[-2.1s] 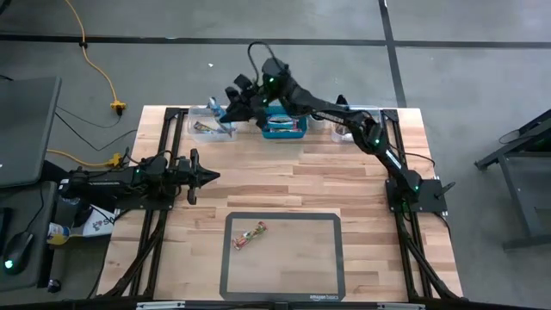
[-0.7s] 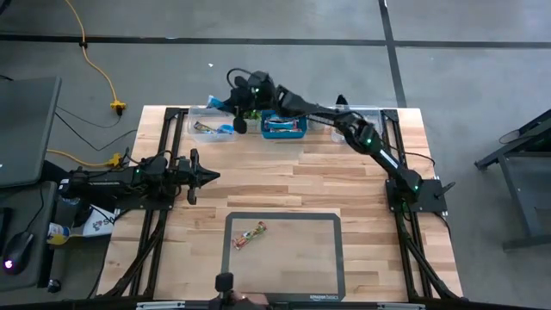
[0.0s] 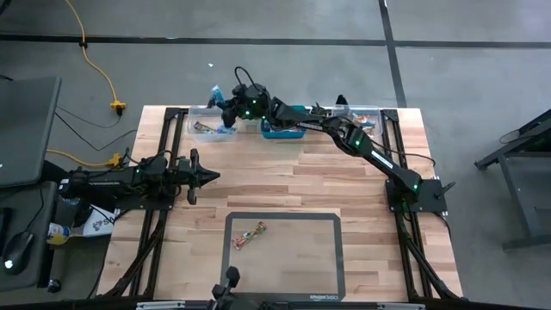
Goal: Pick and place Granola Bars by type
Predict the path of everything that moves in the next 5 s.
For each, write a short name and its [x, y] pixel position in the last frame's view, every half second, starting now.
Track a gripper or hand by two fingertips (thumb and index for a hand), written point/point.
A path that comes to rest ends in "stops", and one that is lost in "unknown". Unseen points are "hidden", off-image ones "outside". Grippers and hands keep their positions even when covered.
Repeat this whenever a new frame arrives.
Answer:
blue granola bar: [220, 98] [215, 110] [216, 118] stops
right gripper: [216, 105]/[218, 102] [212, 117]/[214, 114] [209, 118]/[213, 110] [205, 115]/[211, 105] [207, 115]/[211, 103] [217, 129]/[217, 114] [237, 180]/[233, 165] [257, 231]/[250, 216] [260, 239]/[254, 225] stops

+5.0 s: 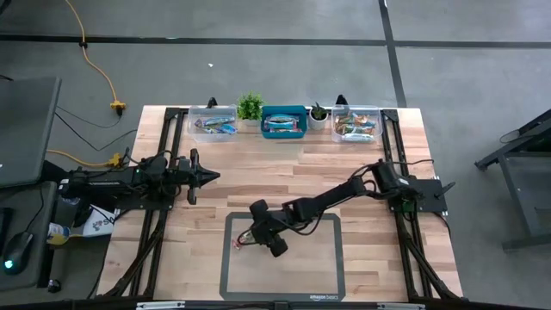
red and green granola bar: [250, 235] [250, 235] [249, 233] [243, 234] [223, 236] [197, 226] [181, 202] [189, 168] [206, 135] [235, 101] [258, 84]
right gripper: [260, 239]/[251, 226] [257, 234]/[254, 229] [257, 233]/[255, 230] [250, 235]/[248, 232] [231, 236]/[230, 233] [207, 228]/[206, 222] [192, 209]/[193, 199] [197, 178]/[200, 167] [213, 146]/[218, 138] [241, 113]/[245, 107] [263, 94]/[267, 90]

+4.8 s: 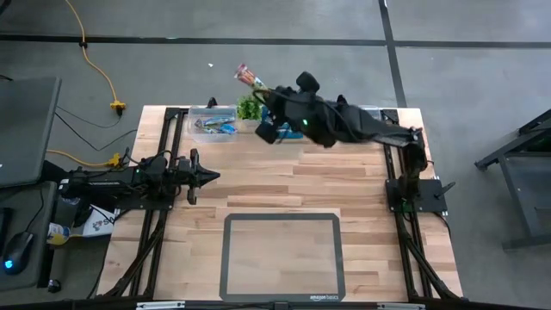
red and green granola bar: [252, 81] [267, 89] [282, 96] [291, 105] [282, 117] [282, 120] [282, 124] stops
right gripper: [257, 93]/[262, 89] [272, 97]/[274, 93] [286, 100]/[286, 97] [296, 106]/[295, 102] [290, 117]/[288, 114] [289, 121]/[288, 117] [289, 125]/[288, 121] [289, 127]/[287, 116] [294, 105]/[291, 95] [289, 102]/[290, 94] [308, 120]/[309, 115]
operator's hand: outside outside outside [339, 290]/[343, 278] [330, 285]/[334, 273] [329, 286]/[334, 274] [329, 286]/[334, 274] [327, 283]/[331, 269] [321, 279]/[324, 264] outside outside

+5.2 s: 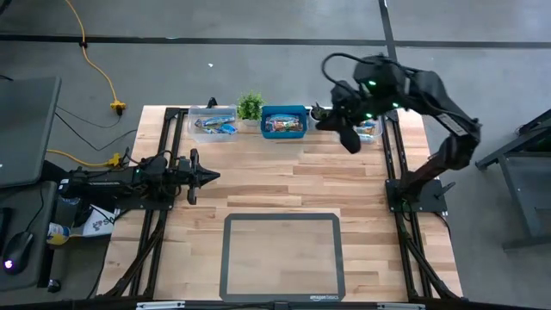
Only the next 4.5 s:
right gripper: [316, 127]/[316, 123] [354, 125]/[354, 123] [359, 138]/[360, 136] [365, 151]/[366, 149] [358, 161]/[359, 160] [349, 171]/[349, 169] [346, 177]/[346, 175] stops

